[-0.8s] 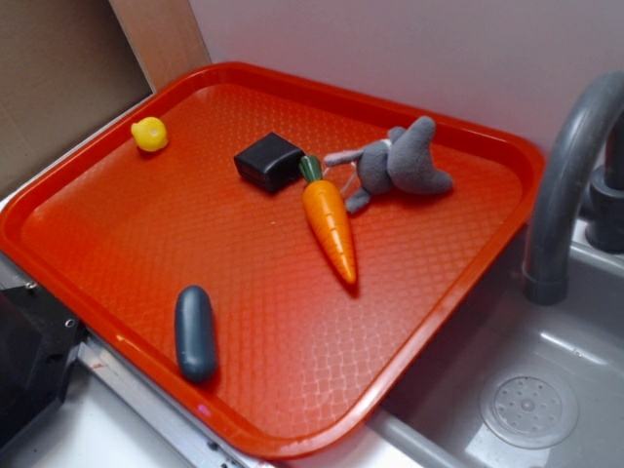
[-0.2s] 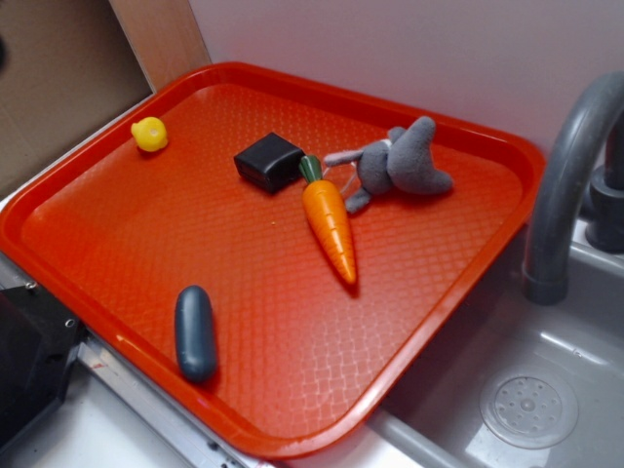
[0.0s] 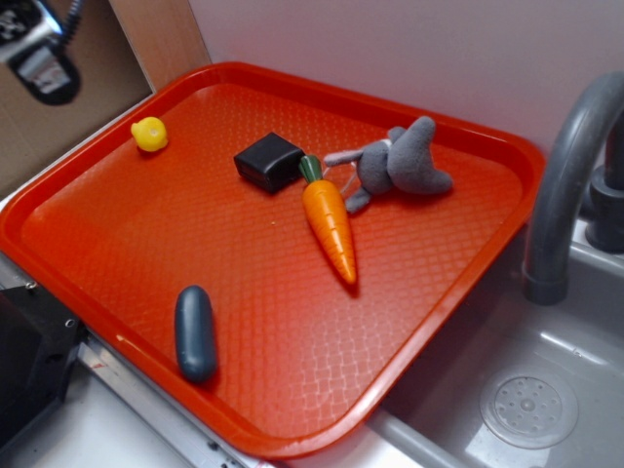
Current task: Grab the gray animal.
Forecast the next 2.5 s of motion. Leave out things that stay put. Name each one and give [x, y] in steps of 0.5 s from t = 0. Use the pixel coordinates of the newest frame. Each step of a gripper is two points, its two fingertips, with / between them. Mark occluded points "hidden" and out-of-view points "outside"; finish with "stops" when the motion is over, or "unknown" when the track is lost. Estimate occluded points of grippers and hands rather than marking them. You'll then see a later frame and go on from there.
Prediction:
gray plush animal: [398, 166] [398, 166] [398, 166] [402, 166] [399, 171] [368, 176]
orange toy carrot: [329, 219] [329, 219] [329, 219] [329, 219] [328, 220] [312, 227]
robot's right gripper: [63, 31]/[80, 67] [216, 55]/[220, 96] [335, 100]/[340, 146] [417, 123]/[425, 175] [419, 145]/[425, 199] [399, 160]/[401, 203]

